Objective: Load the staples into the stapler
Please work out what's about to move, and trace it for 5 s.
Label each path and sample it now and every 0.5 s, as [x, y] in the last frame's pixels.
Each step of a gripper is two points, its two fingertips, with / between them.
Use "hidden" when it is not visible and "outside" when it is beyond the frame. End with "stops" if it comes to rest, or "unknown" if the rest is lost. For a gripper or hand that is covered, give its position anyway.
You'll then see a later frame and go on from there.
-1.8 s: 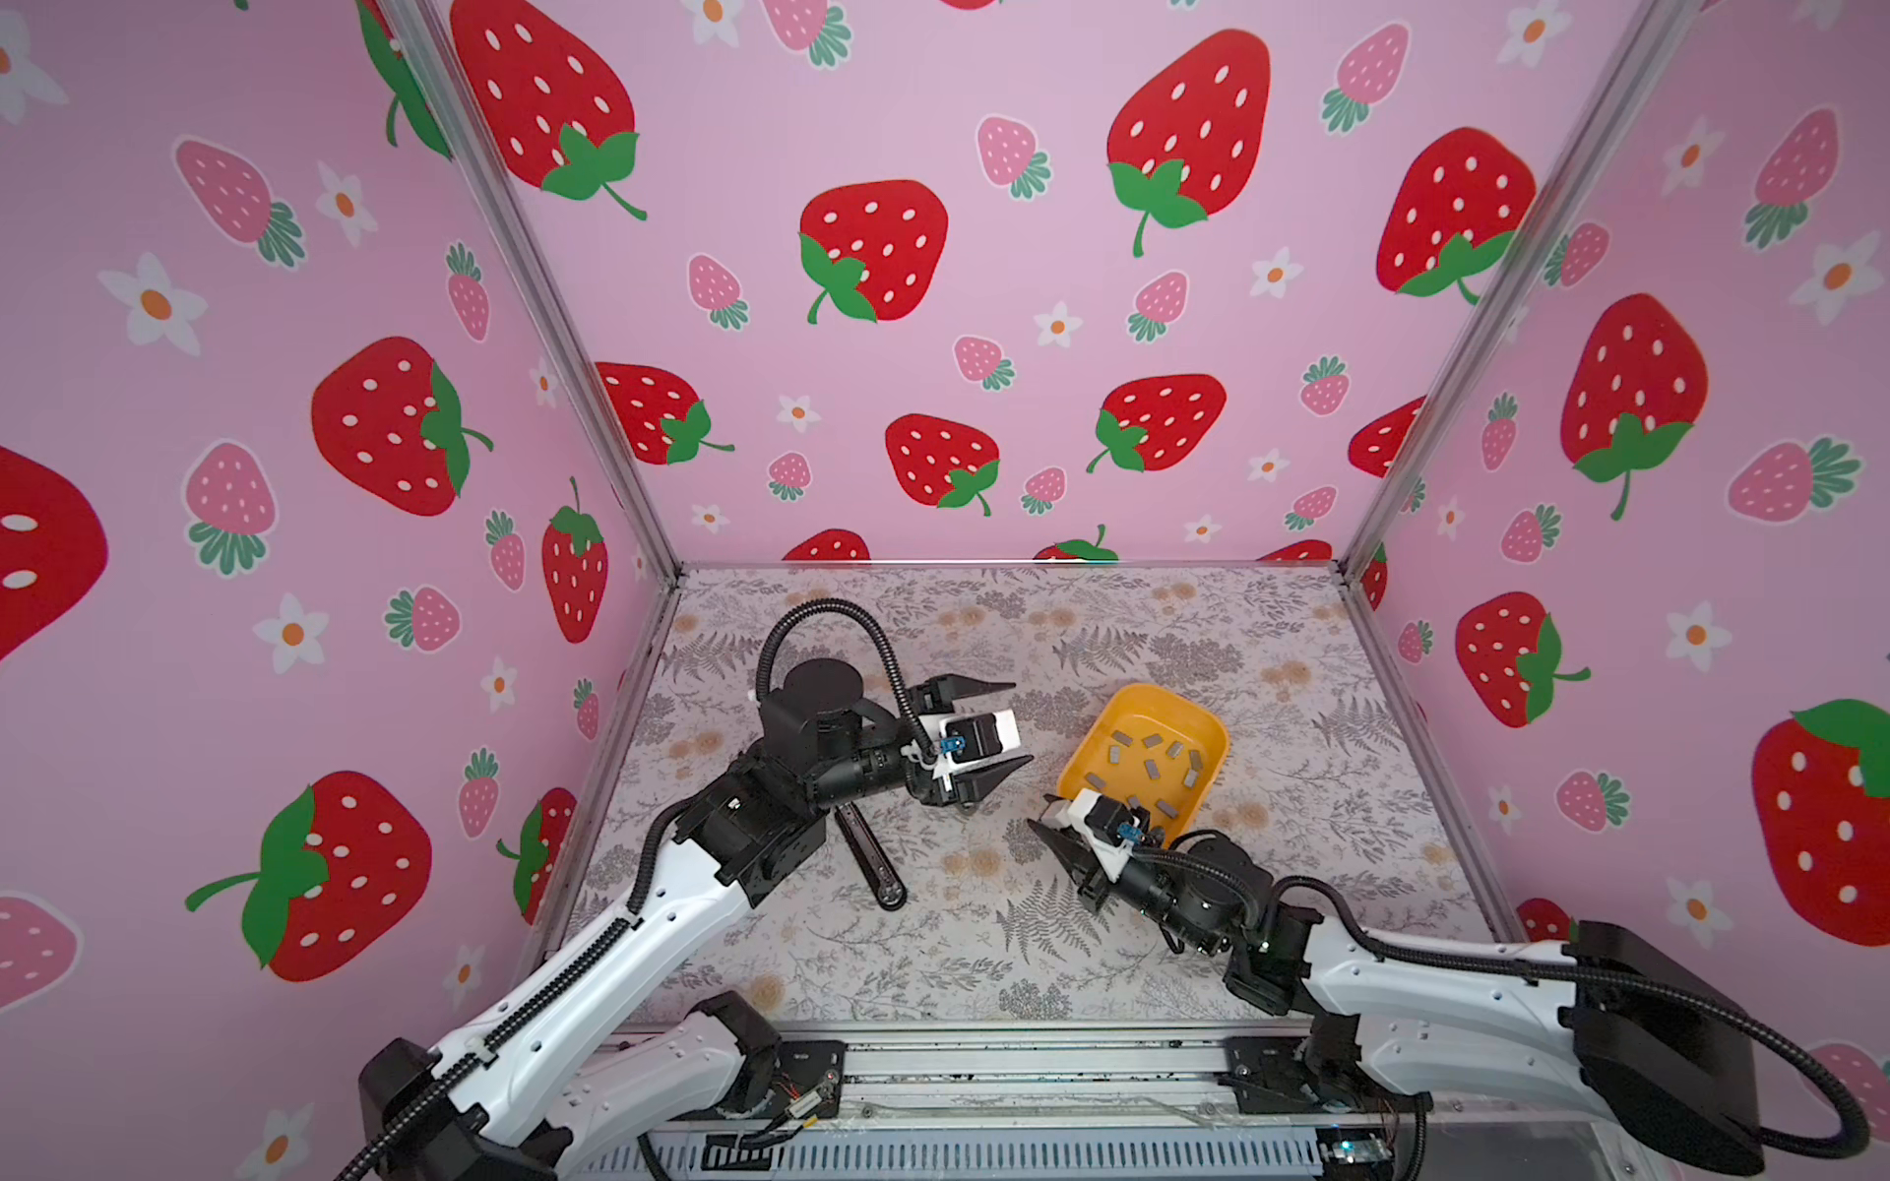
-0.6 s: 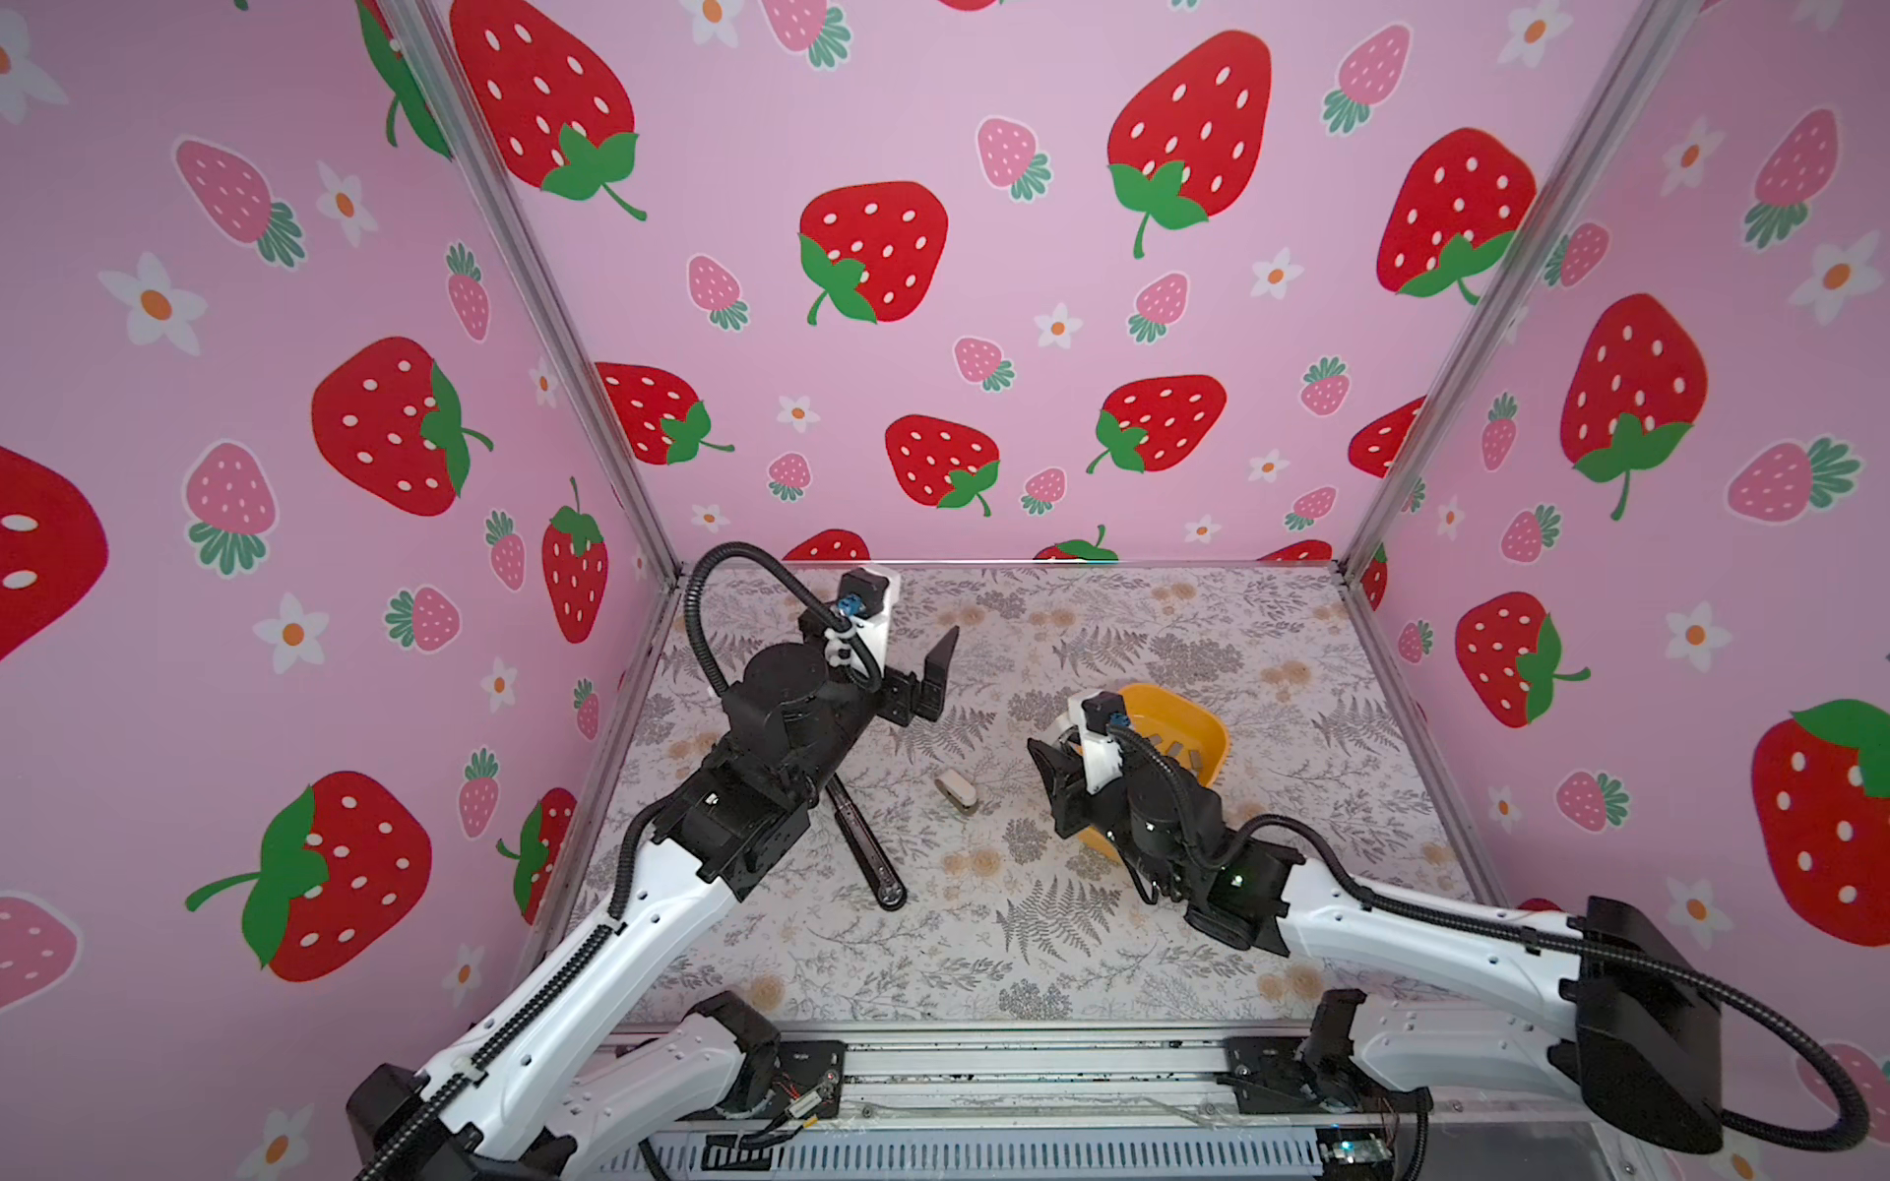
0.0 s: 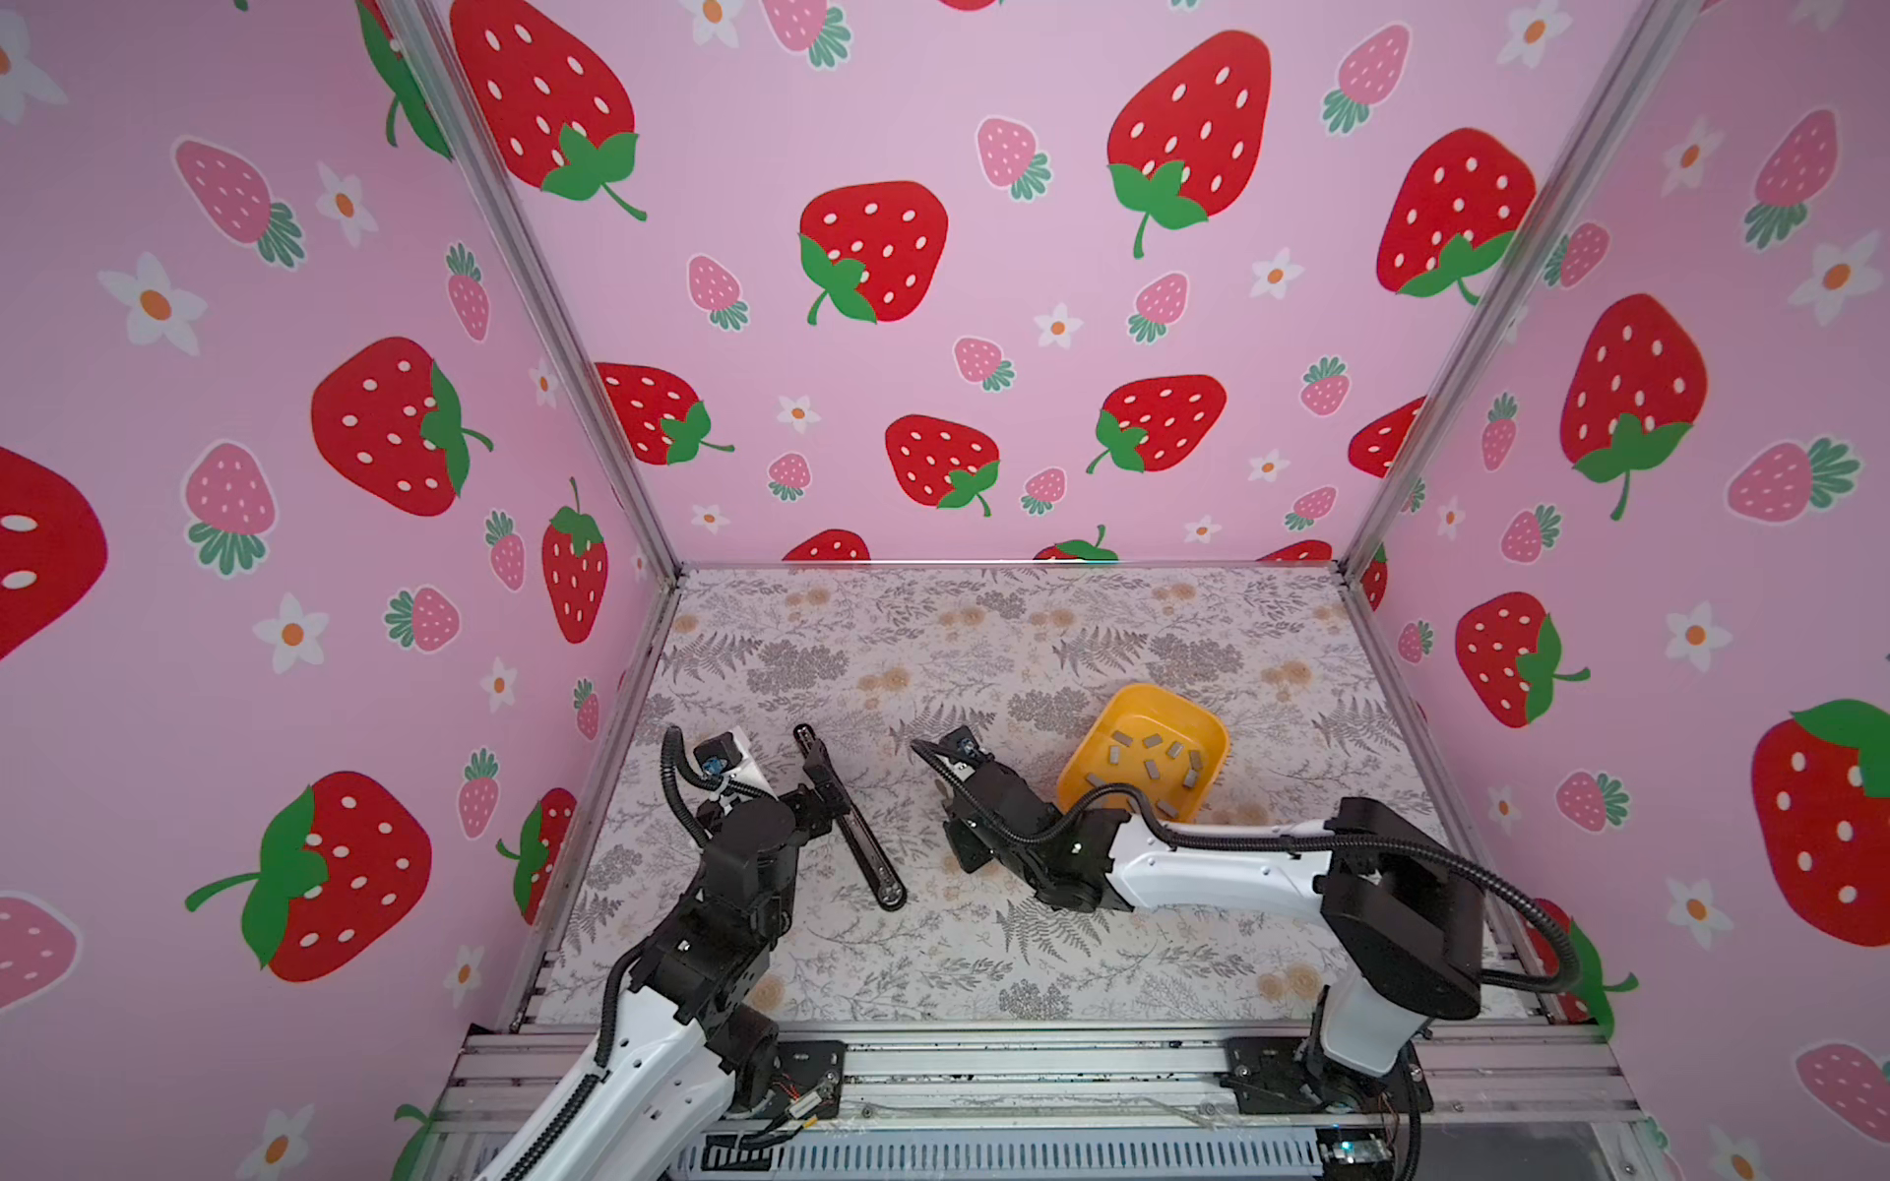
robot's left gripper: [747, 770]/[821, 743] [766, 755]/[839, 735] [777, 754]/[850, 738] [777, 753]/[850, 737] [781, 750]/[855, 737] [804, 709]/[879, 708] [891, 555]/[959, 604] [993, 731]/[990, 797] [991, 761]/[980, 818] [993, 778]/[978, 832] [993, 785]/[975, 837]
robot's right gripper: [949, 801]/[967, 791] [1009, 733]/[1028, 728] [1008, 751]/[1025, 745] [1005, 755]/[1022, 750] [1000, 741]/[1030, 732] [1042, 727]/[1085, 717] [1122, 747]/[1177, 737] [1150, 740]/[1210, 735] stops

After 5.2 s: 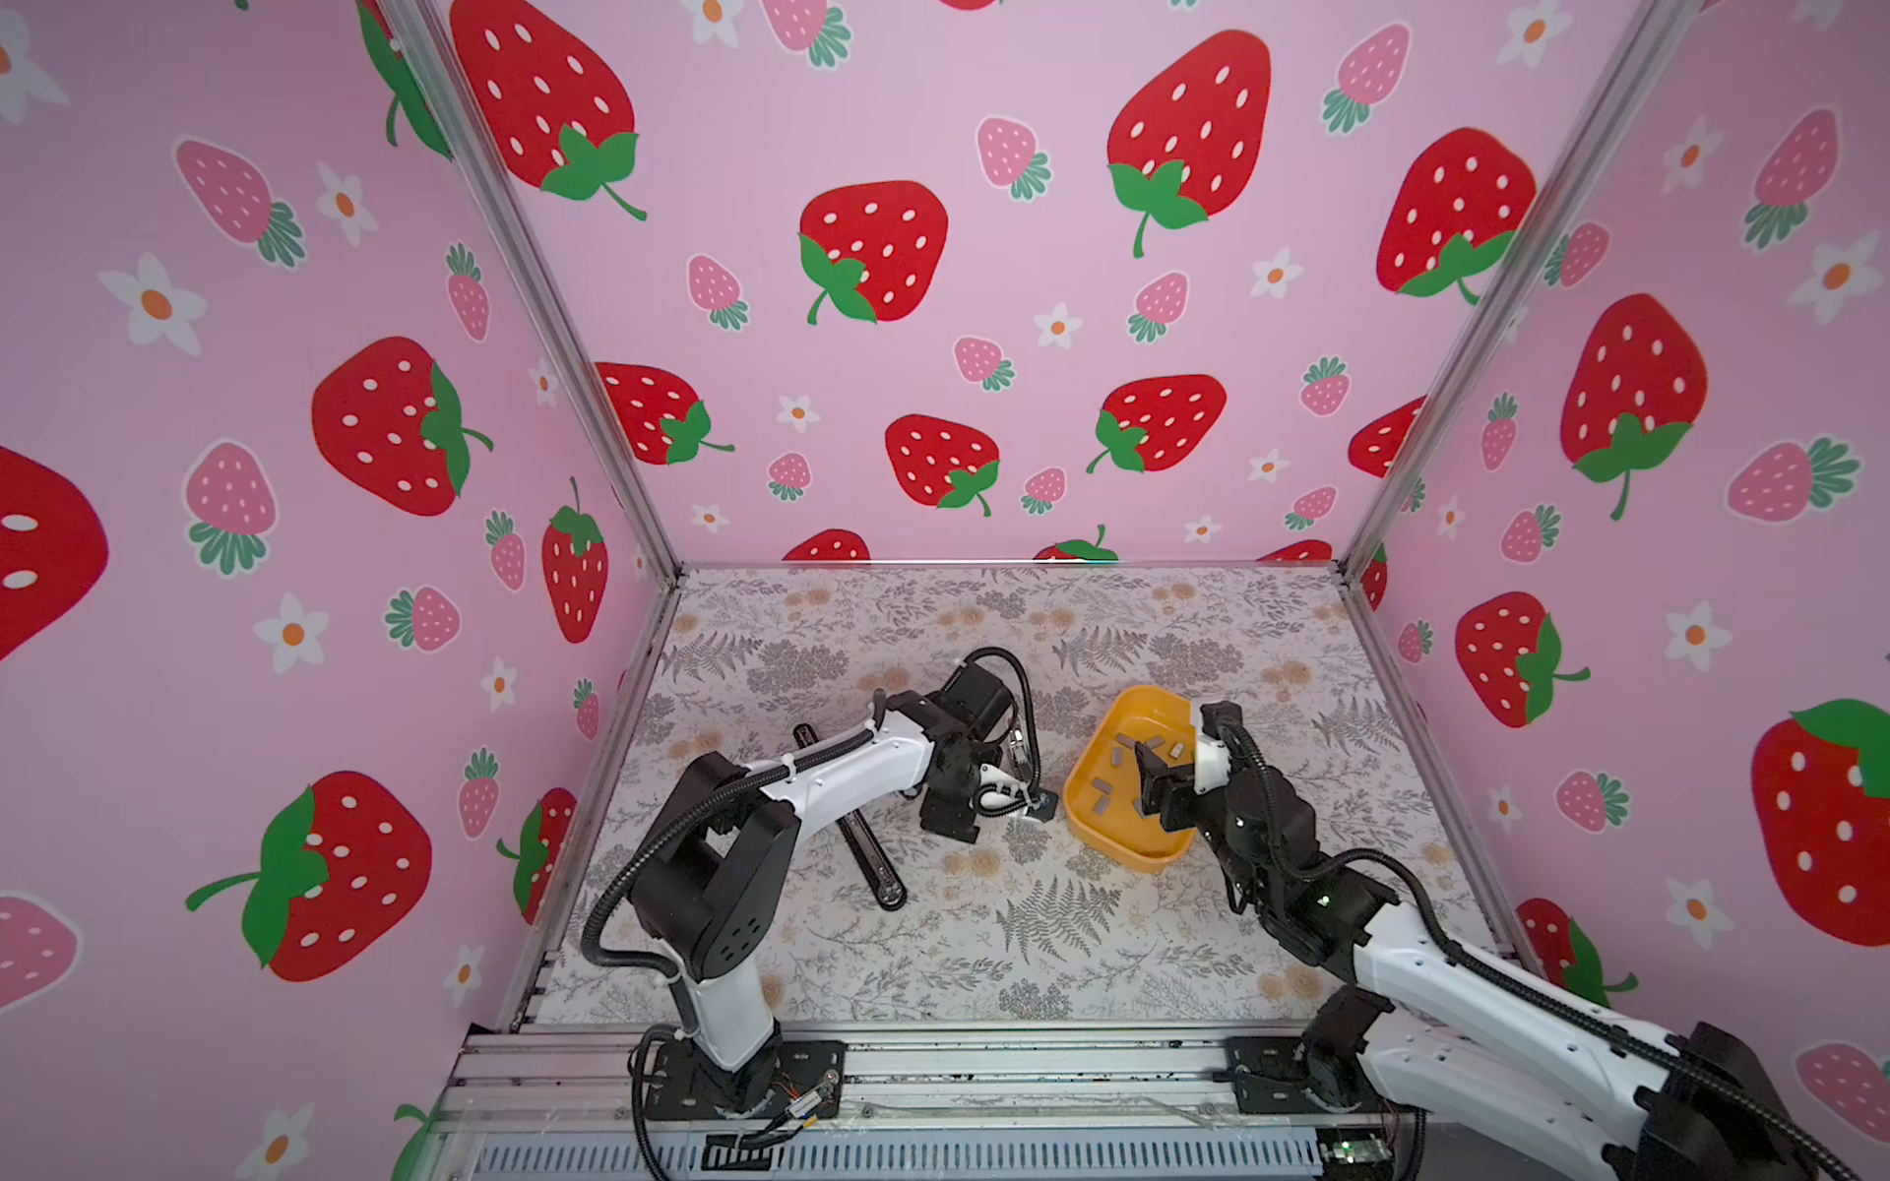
robot's left gripper: [990, 781]/[972, 832] [981, 769]/[966, 801] [978, 777]/[964, 806] [985, 759]/[980, 773] [1011, 721]/[1012, 739] [1024, 747]/[1023, 765] [1039, 769]/[1036, 787] stops
robot's right gripper: [1140, 743]/[1198, 736] [1136, 745]/[1194, 737] [1133, 748]/[1192, 740] [1136, 743]/[1194, 735] [1130, 742]/[1177, 733] [1032, 785]/[1063, 768] [1050, 764]/[1080, 752] stops

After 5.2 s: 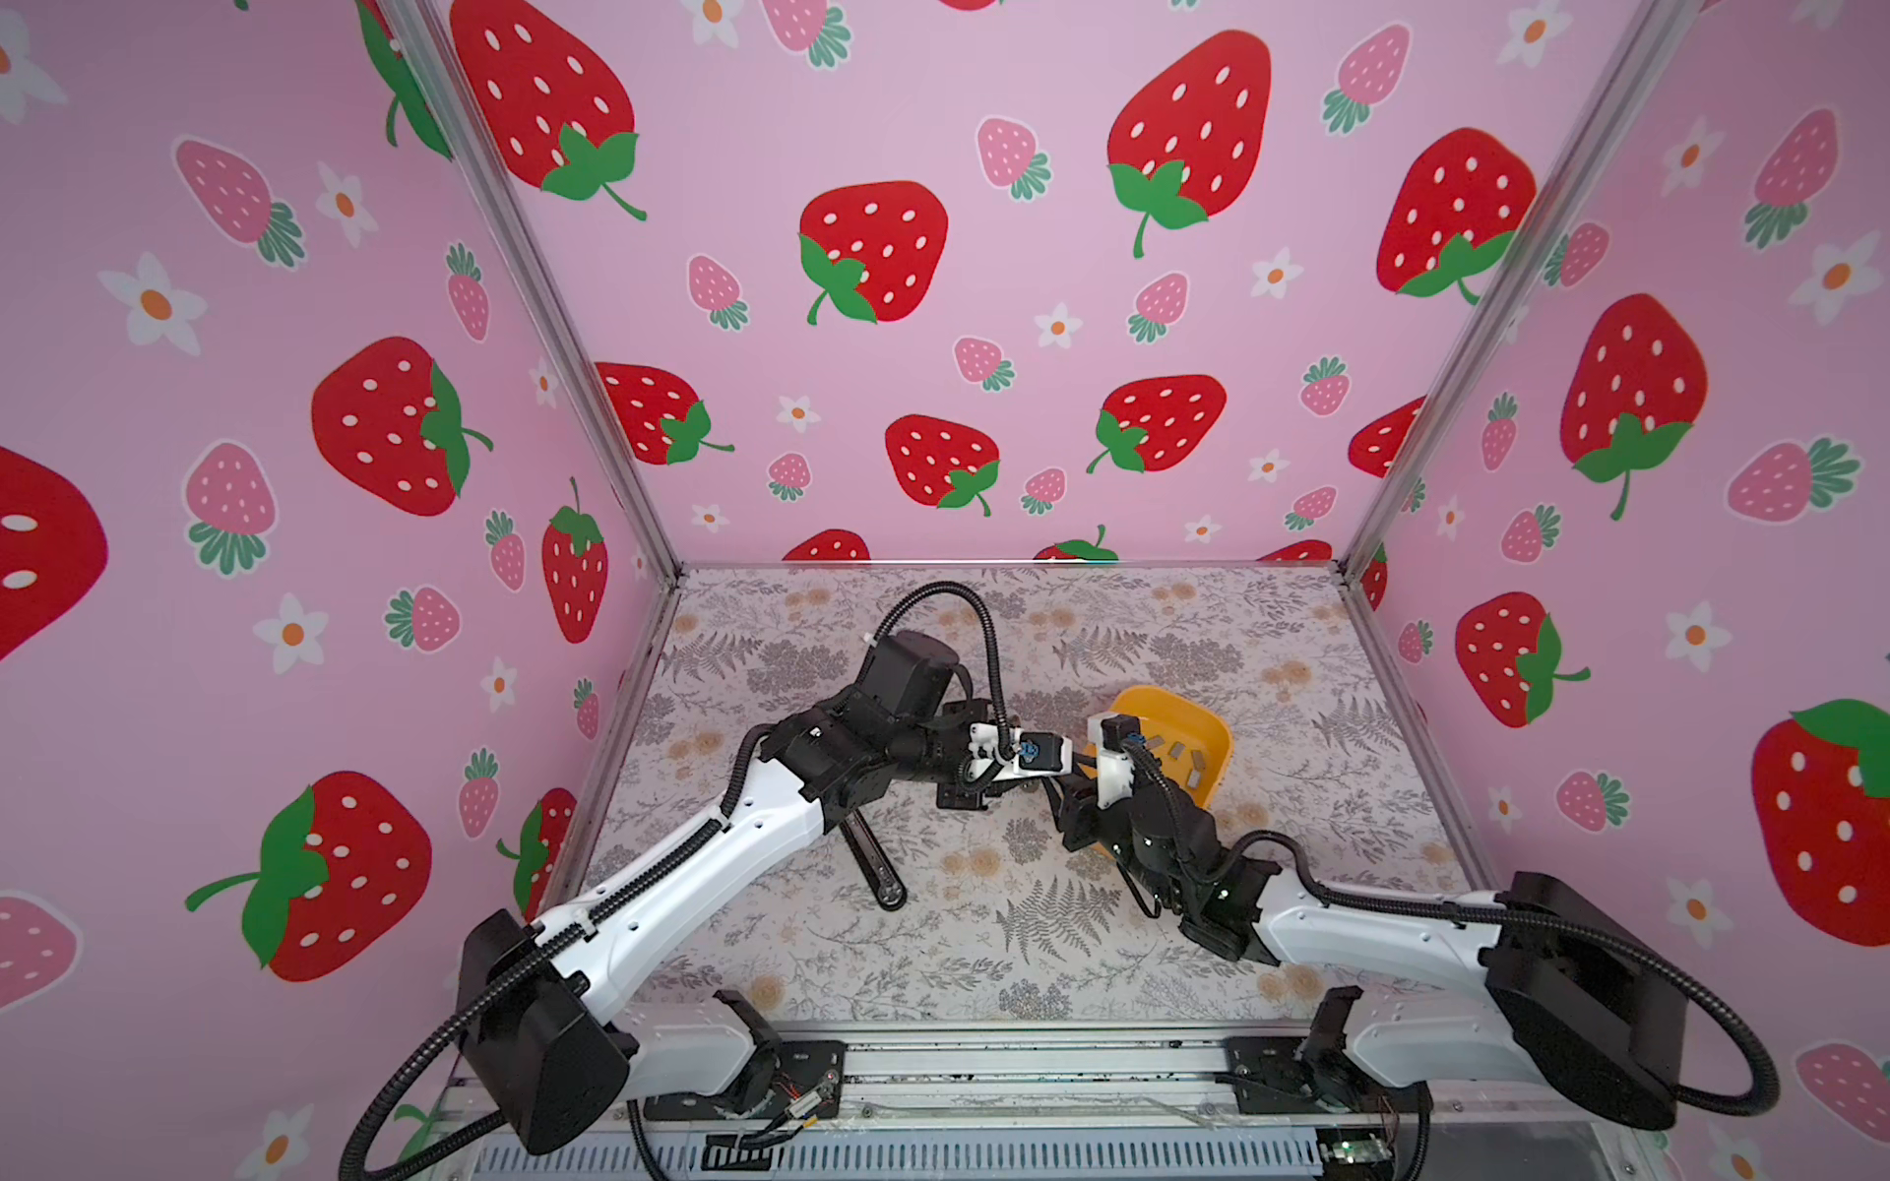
small pink stapler: [1066, 765] [1057, 762] [1066, 809] hidden hidden hidden [1052, 804] [993, 778] hidden hidden hidden
robot's left gripper: [1041, 752]/[1040, 772] [1042, 752]/[1041, 771] [1058, 803]/[1054, 822] [1065, 831]/[1058, 850] [1066, 835]/[1059, 854] [1069, 824]/[1060, 852] [1010, 648]/[1055, 734] [736, 756]/[811, 727] [714, 800]/[782, 766] [733, 785]/[806, 754] [730, 782]/[802, 751]
robot's right gripper: [1041, 764]/[1065, 758] [1070, 767]/[1106, 749] [1045, 847]/[1083, 788] [1020, 867]/[1045, 816] [1022, 854]/[1037, 824] [1024, 840]/[1036, 819] [1044, 815]/[1058, 797] [978, 765]/[995, 753] [954, 799]/[969, 788] [944, 808]/[959, 797] [940, 810]/[957, 797]

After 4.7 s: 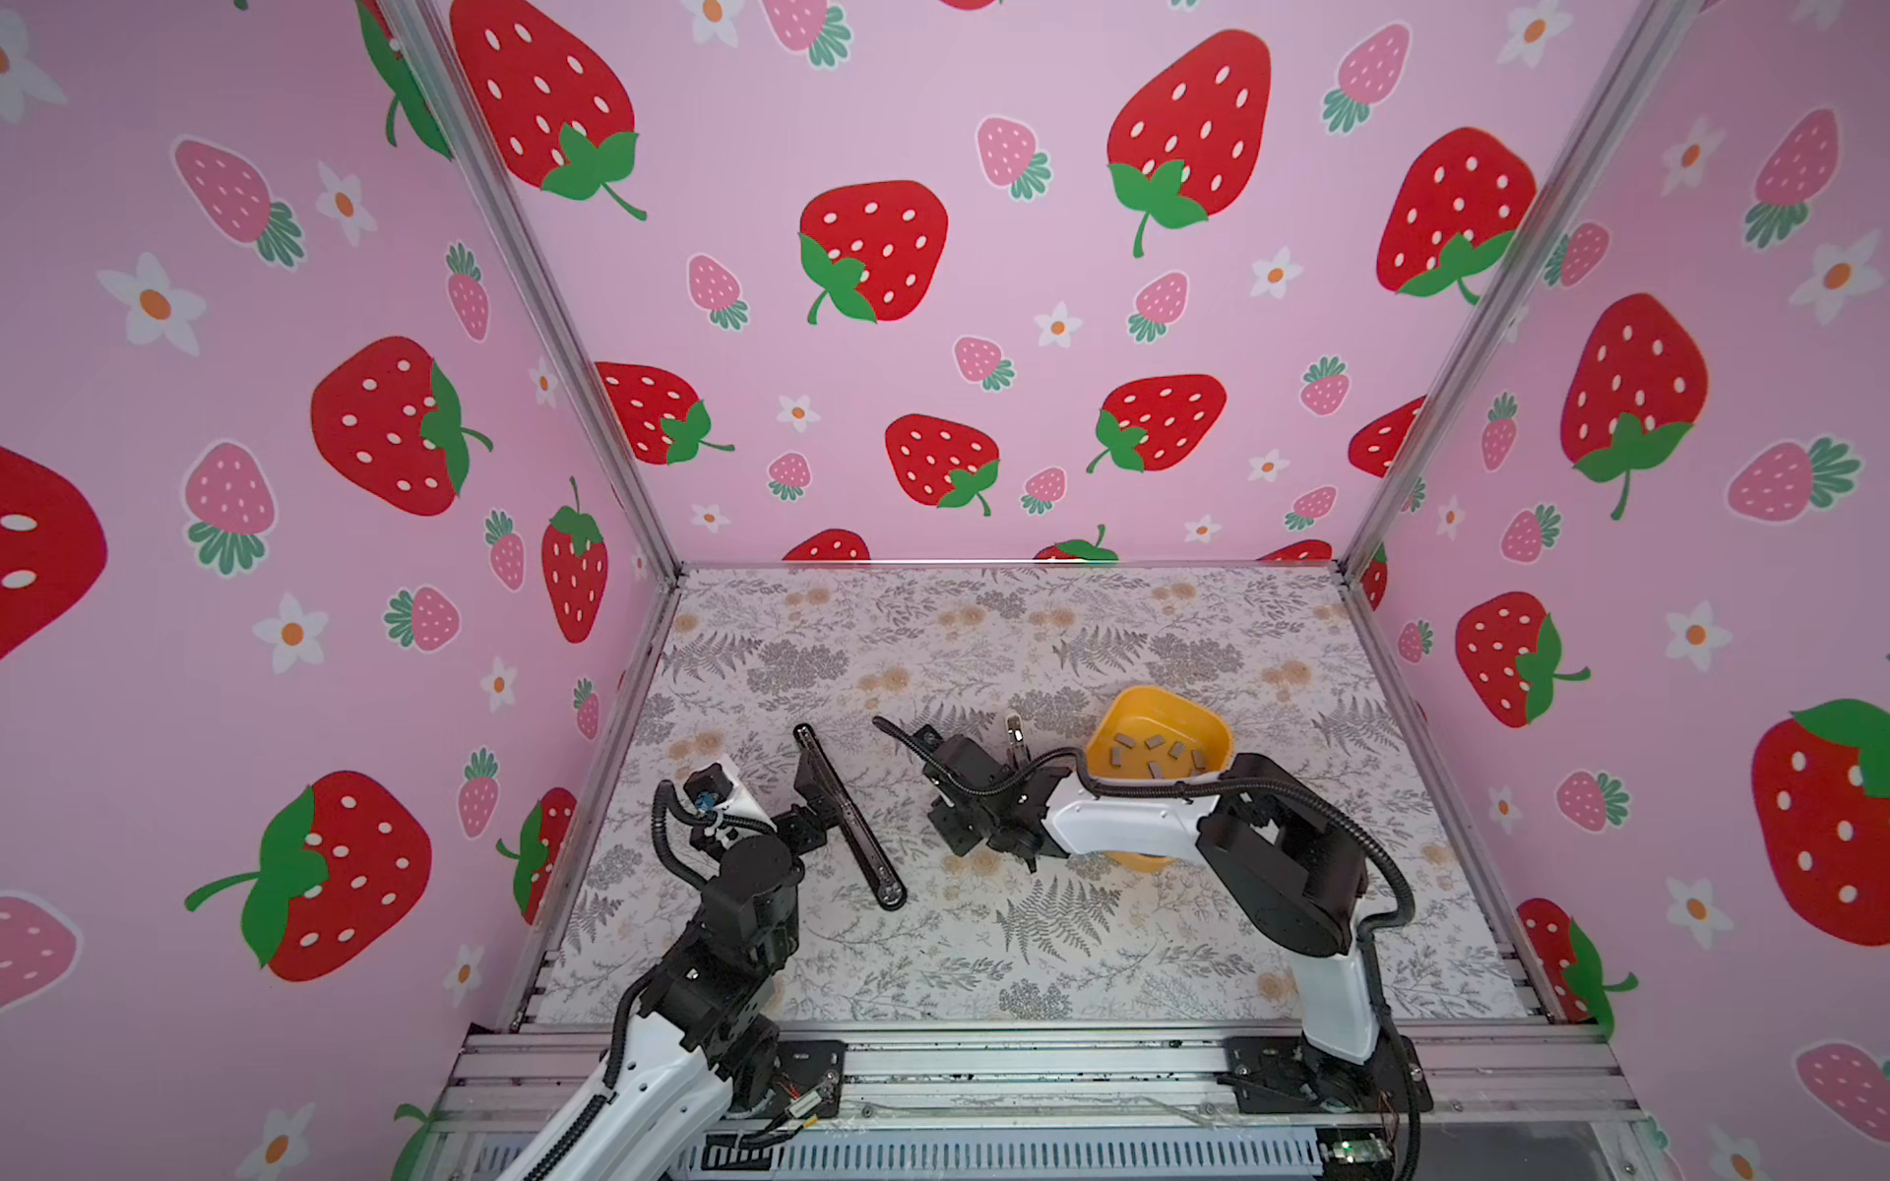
robot's left gripper: [733, 784]/[806, 754] [730, 782]/[802, 751] [733, 795]/[798, 758] [759, 829]/[830, 814] [773, 838]/[840, 828] stops
robot's right gripper: [941, 808]/[956, 797] [938, 811]/[960, 795] [958, 803]/[986, 784] [1079, 764]/[1103, 759] [1161, 745]/[1177, 748] [1151, 731]/[1166, 737] [1145, 737]/[1163, 746] [1138, 734]/[1157, 743] [1143, 729]/[1157, 735] stops

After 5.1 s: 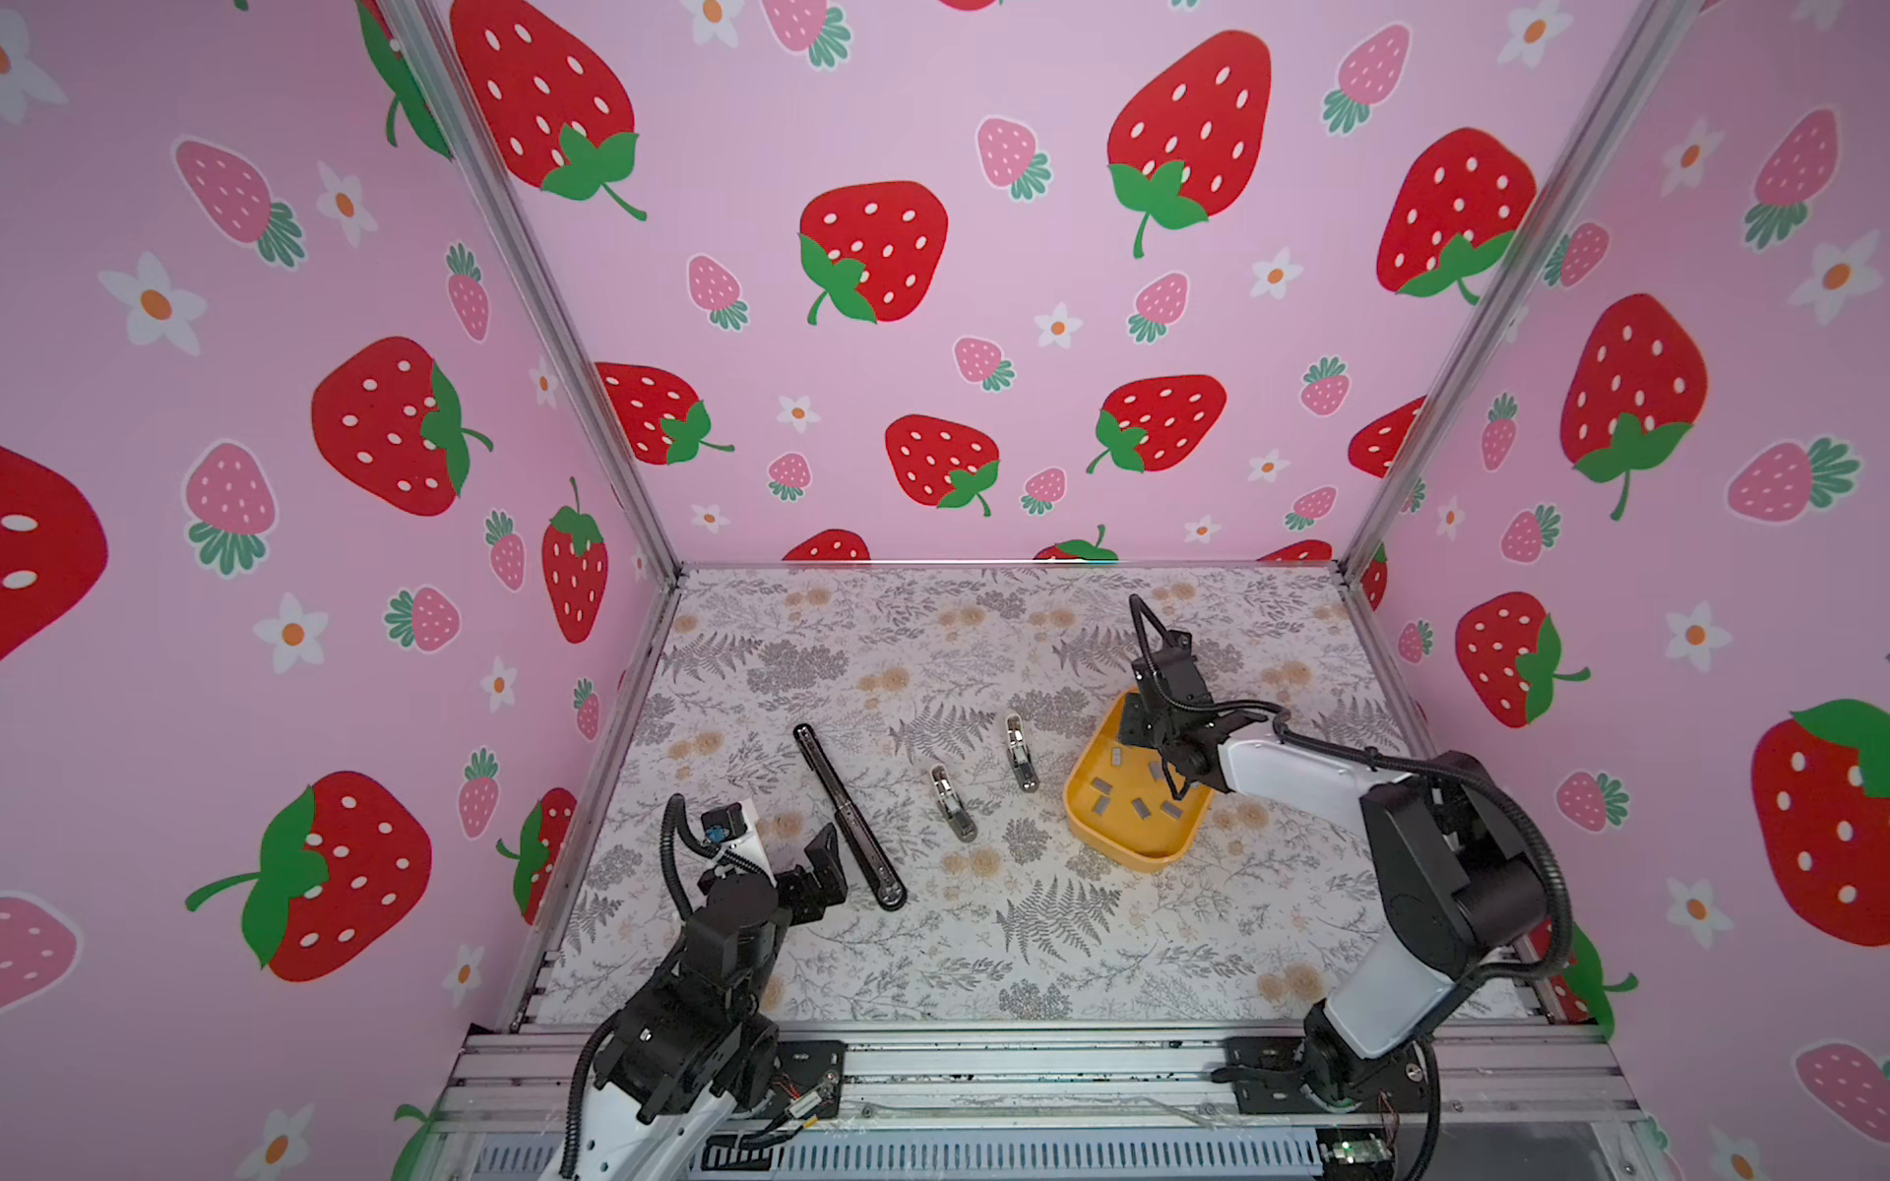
robot's left gripper: [760, 845]/[832, 830] [741, 825]/[795, 778] [703, 835]/[762, 786] [708, 844]/[761, 792] stops
robot's right gripper: [1141, 711]/[1148, 713] [1083, 723]/[1090, 723] [993, 798]/[1000, 794] [940, 823]/[946, 818] [896, 868]/[903, 862] [892, 885]/[898, 879] [872, 881]/[879, 874] [870, 836]/[877, 830] [859, 845]/[866, 839] stops

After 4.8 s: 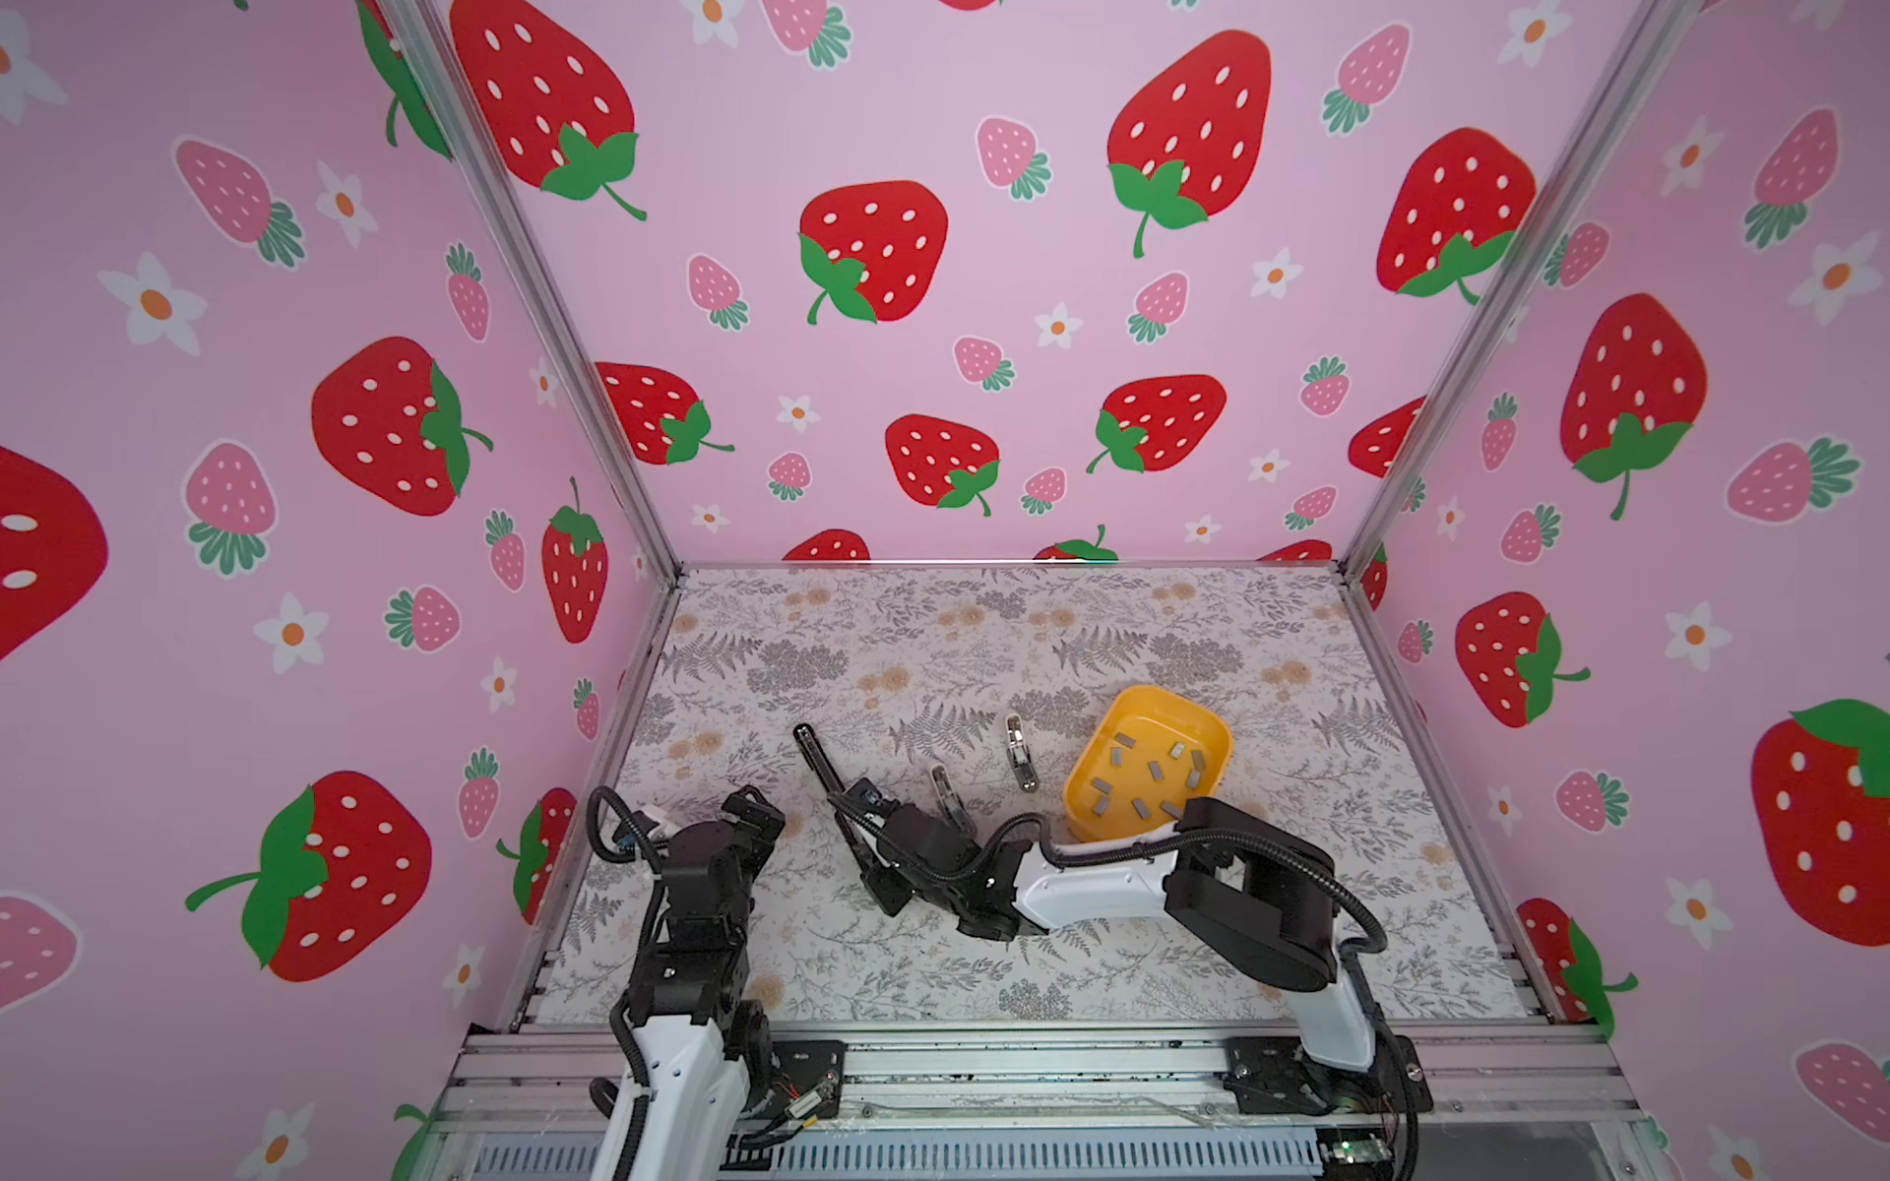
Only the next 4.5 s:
robot's right gripper: [858, 850]/[864, 844] [859, 849]/[865, 844] [861, 847]/[867, 843] [867, 844]/[873, 840] [875, 850]/[881, 847] [878, 851]/[884, 848] [883, 840]/[889, 837] [886, 840]/[892, 836] [1050, 747]/[1057, 747] [1125, 738]/[1134, 739]

